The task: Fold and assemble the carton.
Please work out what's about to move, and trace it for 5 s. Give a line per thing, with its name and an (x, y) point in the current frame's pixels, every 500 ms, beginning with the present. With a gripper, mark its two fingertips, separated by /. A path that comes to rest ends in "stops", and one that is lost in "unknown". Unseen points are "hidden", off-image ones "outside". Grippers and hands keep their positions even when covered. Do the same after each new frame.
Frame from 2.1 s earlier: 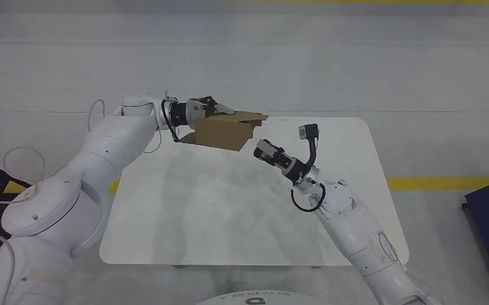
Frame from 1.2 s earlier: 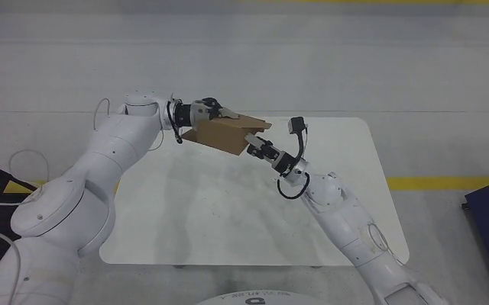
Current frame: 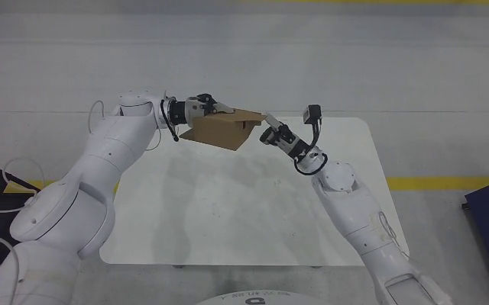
left gripper: (235, 111)/(234, 114) (234, 112)/(233, 115) (235, 114)/(234, 117) (234, 113)/(233, 116) (237, 116)/(236, 119) (239, 118)/(237, 121) (236, 118)/(234, 121) (236, 123)/(235, 126) (237, 119)/(236, 122) (239, 118)/(238, 121) (241, 120)/(240, 123)
right gripper: (265, 114)/(261, 136) (261, 115)/(258, 136) (248, 129)/(248, 144) (254, 127)/(253, 142) (254, 135)/(253, 146) (253, 140)/(251, 149) (272, 136)/(257, 146) (300, 122)/(266, 140) (292, 115)/(256, 139) (296, 102)/(253, 132) (290, 99)/(250, 133)

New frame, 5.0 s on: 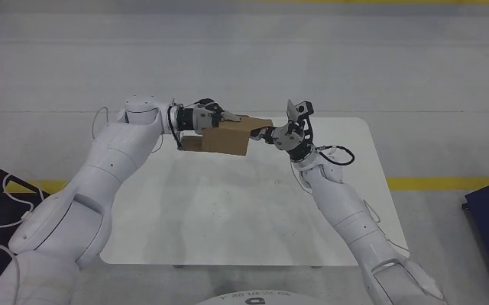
brown cardboard carton: (227, 135) (223, 136) (225, 139) (220, 140) (220, 144) (222, 142) (224, 147) (220, 148) (219, 149) (221, 148) (223, 149)
left gripper: (241, 120)/(240, 123) (237, 119)/(235, 122) (239, 122)/(238, 125) (233, 124)/(232, 127) (236, 128)/(235, 131) (237, 124)/(235, 127) (241, 129)/(239, 133) (236, 129)/(234, 132) (235, 130)/(234, 133) (238, 130)/(236, 133) (239, 132)/(237, 135)
right gripper: (290, 99)/(250, 133) (301, 98)/(251, 129) (289, 99)/(250, 134) (338, 91)/(282, 115) (307, 97)/(259, 124) (295, 103)/(251, 126) (312, 98)/(262, 125) (311, 99)/(261, 131) (299, 104)/(251, 140) (297, 103)/(250, 140) (335, 89)/(280, 116)

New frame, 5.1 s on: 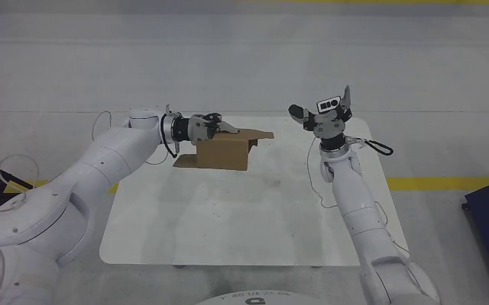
brown cardboard carton: (224, 149) (223, 151) (222, 151) (222, 150) (222, 151) (223, 151) (221, 148) (225, 142) (228, 136) (230, 128) (225, 114)
left gripper: (239, 132)/(238, 135) (241, 133)/(239, 136) (240, 133)/(238, 136) (239, 132)/(238, 135) (239, 132)/(237, 135) (239, 133)/(238, 136) (238, 129)/(237, 132) (242, 126)/(240, 128) (246, 123)/(244, 125) (249, 118)/(246, 119) (246, 108)/(243, 108)
right gripper: (348, 85)/(290, 108) (303, 100)/(256, 129) (296, 107)/(251, 132) (305, 98)/(260, 125) (293, 106)/(251, 139) (297, 104)/(255, 131) (315, 102)/(266, 133) (327, 99)/(276, 129) (338, 96)/(286, 125) (347, 94)/(293, 121) (347, 94)/(293, 121)

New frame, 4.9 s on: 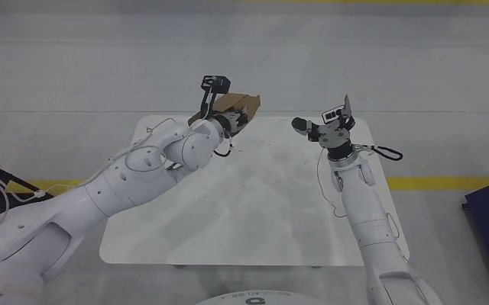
brown cardboard carton: (225, 114) (225, 111) (234, 112) (245, 120) (246, 130) (244, 139) (242, 148) (243, 148) (242, 145) (240, 142) (234, 130)
left gripper: (247, 108)/(244, 108) (244, 105)/(241, 105) (256, 123)/(254, 120) (260, 132)/(259, 129) (259, 142)/(257, 139) (255, 153)/(254, 150) (252, 164)/(251, 161) (255, 164)/(254, 161) (255, 161)/(255, 158) (255, 157)/(254, 154) (251, 143)/(250, 140)
right gripper: (347, 94)/(293, 121) (346, 94)/(293, 121) (366, 95)/(308, 114) (356, 97)/(301, 121) (339, 103)/(291, 132) (320, 111)/(281, 142) (301, 118)/(270, 153) (295, 117)/(266, 154) (310, 112)/(272, 145) (307, 113)/(270, 146) (318, 112)/(279, 144)

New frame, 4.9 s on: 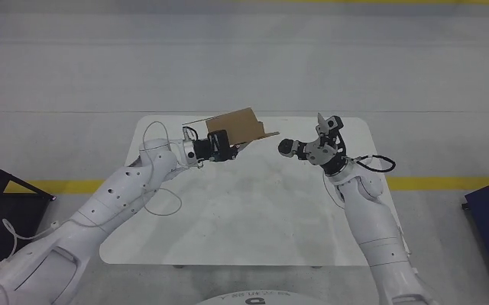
brown cardboard carton: (233, 129) (239, 136) (241, 136) (241, 137) (240, 134) (238, 132) (239, 135) (240, 138) (241, 139) (241, 142) (241, 143)
left gripper: (251, 142)/(249, 139) (255, 149)/(253, 146) (257, 149)/(256, 146) (258, 150)/(256, 147) (256, 148)/(254, 144) (254, 146)/(253, 143) (254, 149)/(253, 146) (254, 151)/(253, 148) stops
right gripper: (319, 113)/(280, 145) (315, 108)/(276, 141) (319, 110)/(277, 142) (312, 110)/(272, 142) (297, 118)/(270, 150) (271, 132)/(264, 152) (267, 138)/(263, 151) (266, 141)/(264, 149) (268, 138)/(267, 147) stops

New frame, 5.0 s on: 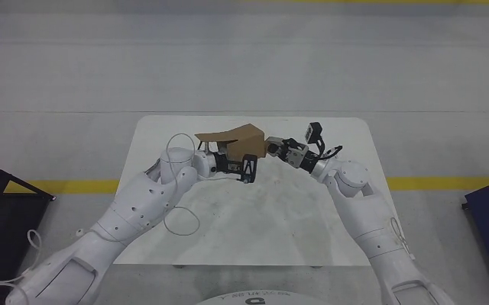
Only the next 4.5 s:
brown cardboard carton: (241, 143) (238, 139) (232, 128) (235, 132) (237, 138) (238, 143) (235, 137) (225, 133) stops
left gripper: (254, 153)/(252, 150) (252, 151)/(251, 148) (251, 136)/(248, 134) (253, 143)/(251, 140) (255, 150)/(253, 147) (257, 154)/(255, 151) (253, 149)/(252, 146) (247, 146)/(245, 143) stops
right gripper: (267, 139)/(267, 146) (272, 132)/(268, 143) (316, 105)/(285, 130) (296, 109)/(268, 144) (296, 106)/(267, 141) (290, 108)/(264, 142) (307, 103)/(273, 137) (303, 115)/(278, 148) (279, 130)/(269, 159) (275, 137)/(267, 165)

